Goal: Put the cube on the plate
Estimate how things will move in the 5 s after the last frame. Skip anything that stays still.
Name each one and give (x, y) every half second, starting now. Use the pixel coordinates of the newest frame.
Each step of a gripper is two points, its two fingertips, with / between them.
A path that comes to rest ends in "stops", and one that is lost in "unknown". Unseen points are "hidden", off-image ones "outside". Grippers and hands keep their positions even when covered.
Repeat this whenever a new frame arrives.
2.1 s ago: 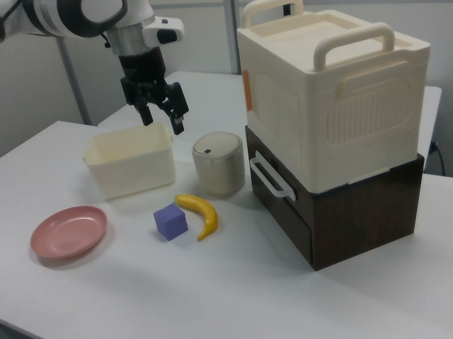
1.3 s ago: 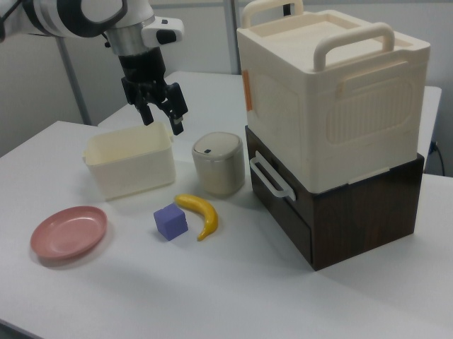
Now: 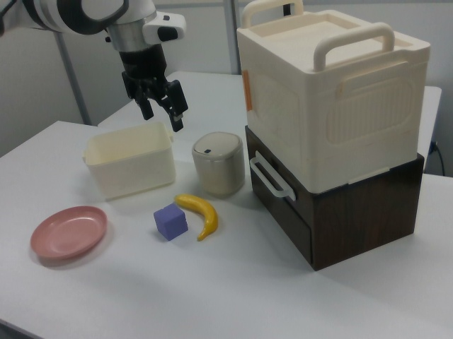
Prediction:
gripper: (178, 129)/(151, 119) (178, 129)/(151, 119) (178, 129)/(151, 118) (178, 129)/(151, 118) (177, 128)/(150, 118) (177, 128)/(149, 118) (176, 128)/(149, 118) (176, 128)/(148, 118) (176, 128)/(148, 119) (176, 129)/(148, 119) (174, 145)/(146, 136)

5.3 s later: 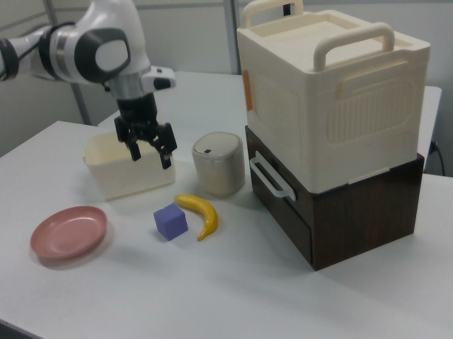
purple cube: (171, 222) (171, 222) (171, 222) (171, 222) (172, 222) (152, 215) (124, 205) (105, 210) (88, 218) (70, 226) (69, 227)
gripper: (167, 167)/(139, 160) (166, 199)/(139, 193) (171, 216)/(147, 211) (173, 226)/(151, 221) (176, 229)/(158, 224) (173, 224)/(160, 221) (135, 208)/(121, 207) (91, 213)/(77, 214) (73, 216)/(54, 218) (75, 212)/(51, 214) (107, 170)/(85, 168)

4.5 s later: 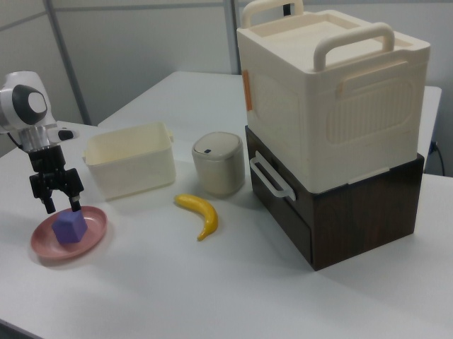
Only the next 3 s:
gripper: (75, 212)/(51, 214) (110, 167)/(88, 165) (155, 130)/(131, 122) (186, 114)/(161, 103) (193, 118)/(169, 106) (185, 121)/(158, 111) (171, 124)/(143, 116)

